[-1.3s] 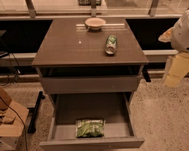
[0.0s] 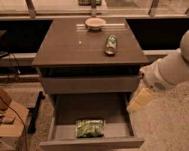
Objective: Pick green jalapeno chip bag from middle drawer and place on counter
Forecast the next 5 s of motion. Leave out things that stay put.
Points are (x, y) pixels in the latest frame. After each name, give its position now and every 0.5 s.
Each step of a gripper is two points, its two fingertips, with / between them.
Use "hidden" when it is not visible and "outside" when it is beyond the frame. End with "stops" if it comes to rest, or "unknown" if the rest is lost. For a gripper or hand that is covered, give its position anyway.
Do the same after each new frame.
robot gripper with yellow fingers: (129, 111)/(140, 70) (121, 114)/(133, 77) (111, 118)/(125, 85) (103, 124)/(117, 94) (99, 129)/(113, 104) (95, 130)/(109, 105) (93, 130)/(107, 107) (92, 131)/(107, 109) (90, 132)/(105, 112) (90, 131)/(102, 116) (90, 130)/(98, 121)

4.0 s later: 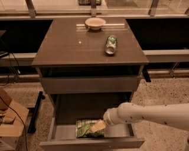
green jalapeno chip bag: (90, 128) (89, 128) (89, 129) (88, 127) (88, 122) (88, 116) (85, 104) (87, 80) (85, 67) (82, 60) (75, 47)
robot gripper with yellow fingers: (90, 132)/(105, 112) (90, 131)/(102, 116) (90, 130)/(98, 121) (91, 128)/(96, 122) (91, 122)/(96, 117) (91, 116)/(95, 110) (90, 104)/(93, 98) (95, 80)/(98, 72) (94, 67)/(97, 59) (90, 59)/(93, 51) (83, 45)/(86, 38)

